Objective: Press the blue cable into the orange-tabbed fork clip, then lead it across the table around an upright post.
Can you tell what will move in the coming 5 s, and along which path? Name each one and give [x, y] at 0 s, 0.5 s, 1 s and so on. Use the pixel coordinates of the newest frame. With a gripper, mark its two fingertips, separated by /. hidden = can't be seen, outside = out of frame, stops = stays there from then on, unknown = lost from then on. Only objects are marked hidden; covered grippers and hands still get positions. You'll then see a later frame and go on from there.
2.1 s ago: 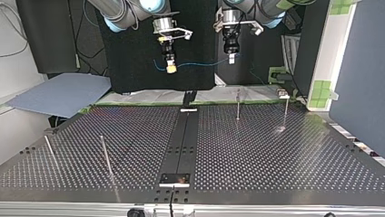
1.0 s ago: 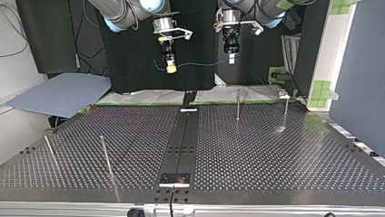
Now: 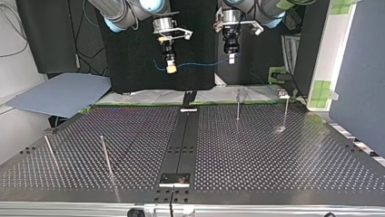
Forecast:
blue cable: [215, 64] [215, 64] [215, 64] [216, 62] [216, 59] [217, 55] [217, 54] [218, 52] [218, 64] [219, 71] [221, 71]
left gripper: [172, 72]/[171, 68] [172, 72]/[171, 68] [172, 72]/[171, 68] [172, 72]/[171, 68] [172, 72]/[171, 68] [172, 71]/[171, 67] [171, 66]/[171, 63] [170, 60]/[170, 56] [173, 68]/[173, 65] [177, 76]/[177, 73] [180, 78]/[180, 75]
right gripper: [232, 64]/[231, 61] [232, 64]/[231, 61] [232, 64]/[231, 61] [232, 61]/[232, 58] [233, 59]/[232, 56] [233, 55]/[232, 52] [233, 55]/[232, 52] [232, 56]/[231, 53] [229, 66]/[229, 63] [232, 71]/[232, 68] [239, 71]/[238, 68]

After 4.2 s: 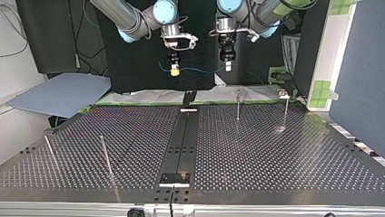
blue cable: [218, 71] [220, 71] [222, 71] [224, 71] [225, 80] [223, 87] [223, 90] [224, 91] [222, 92] [218, 93] [217, 97]
left gripper: [175, 75]/[175, 71] [178, 77]/[178, 73] [181, 79]/[181, 75] [184, 81]/[183, 77] [184, 90]/[183, 86] [182, 97]/[182, 93] [180, 98]/[180, 94] [181, 98]/[180, 94] [178, 97]/[177, 94] [172, 98]/[172, 95] [168, 105]/[168, 102]
right gripper: [229, 71]/[228, 68] [235, 71]/[234, 68] [241, 71]/[240, 68] [247, 71]/[247, 68] [250, 80]/[249, 77] [250, 89]/[250, 86] [254, 95]/[254, 92] [258, 98]/[258, 95] [256, 99]/[256, 96] [254, 102]/[254, 99] [255, 107]/[254, 104]

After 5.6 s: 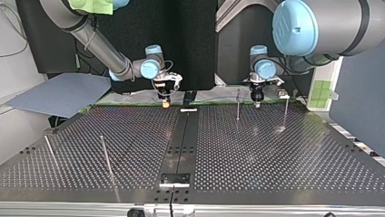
blue cable: [217, 98] [217, 99] [221, 100] [226, 99] [227, 98] [229, 98] stops
right gripper: [257, 107]/[257, 104] [253, 105]/[252, 102] [251, 95]/[247, 92] [250, 91]/[246, 88] [249, 92]/[245, 88] [250, 91]/[245, 88] [250, 90]/[245, 87] [246, 89]/[242, 86] [244, 88]/[241, 85] [241, 89]/[239, 86] [240, 89]/[238, 86]

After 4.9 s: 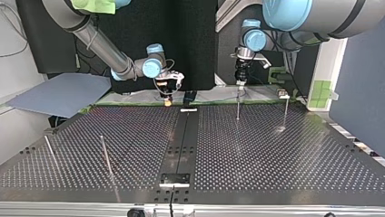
blue cable: [231, 98] [232, 98] [232, 98] [232, 98] [232, 98] [232, 98] [232, 98] [231, 98] [228, 98] [226, 99] [219, 100]
left gripper: [168, 106]/[168, 103] [169, 105]/[169, 102] [169, 105]/[169, 102] [169, 105]/[169, 102] [169, 105]/[169, 102] [170, 105]/[170, 102] [170, 105]/[170, 102] [169, 106]/[169, 103] [168, 108]/[168, 105] [166, 110]/[167, 107] [164, 119]/[165, 114]
right gripper: [241, 89]/[239, 86] [237, 90]/[234, 87] [232, 91]/[230, 87] [230, 98]/[228, 95] [229, 104]/[228, 101] [229, 107]/[229, 104] [231, 108]/[230, 104] [229, 107]/[228, 104] [223, 108]/[223, 104] [218, 108]/[218, 104] [210, 108]/[210, 104]

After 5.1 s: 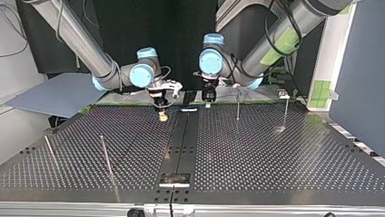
blue cable: [218, 101] [216, 109] [212, 123] [206, 138] [199, 149] [189, 162] [179, 165] [163, 159] [152, 154] [146, 152] [146, 151]
left gripper: [164, 120]/[164, 116] [159, 130]/[159, 125] [149, 141]/[150, 136] [135, 152]/[137, 147] [124, 156]/[126, 150] [104, 163]/[107, 157] [89, 165]/[92, 159] [70, 167]/[74, 161] [55, 168]/[59, 162] [44, 168]/[48, 162] [39, 168]/[44, 162]
right gripper: [208, 108]/[208, 104] [208, 120]/[208, 116] [210, 133]/[210, 129] [207, 145]/[207, 140] [202, 157]/[202, 152] [193, 172]/[193, 166] [180, 177]/[180, 171] [159, 168]/[160, 162] [144, 164]/[145, 159] [132, 163]/[134, 158] [133, 162]/[135, 158]

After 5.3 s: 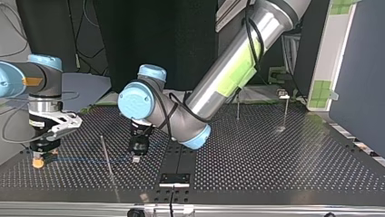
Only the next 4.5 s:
left gripper: [38, 167]/[43, 161] [40, 167]/[44, 161] [43, 165]/[48, 159] [57, 154]/[60, 149] [84, 133]/[86, 129] [94, 121]/[96, 117] [100, 111]/[102, 108] [101, 103]/[103, 100] [101, 95]/[103, 92] [101, 93]/[103, 91]
right gripper: [136, 162]/[137, 157] [138, 161]/[139, 156] [140, 160]/[141, 155] [142, 156]/[144, 151] [141, 156]/[142, 152] [142, 156]/[143, 152] stops

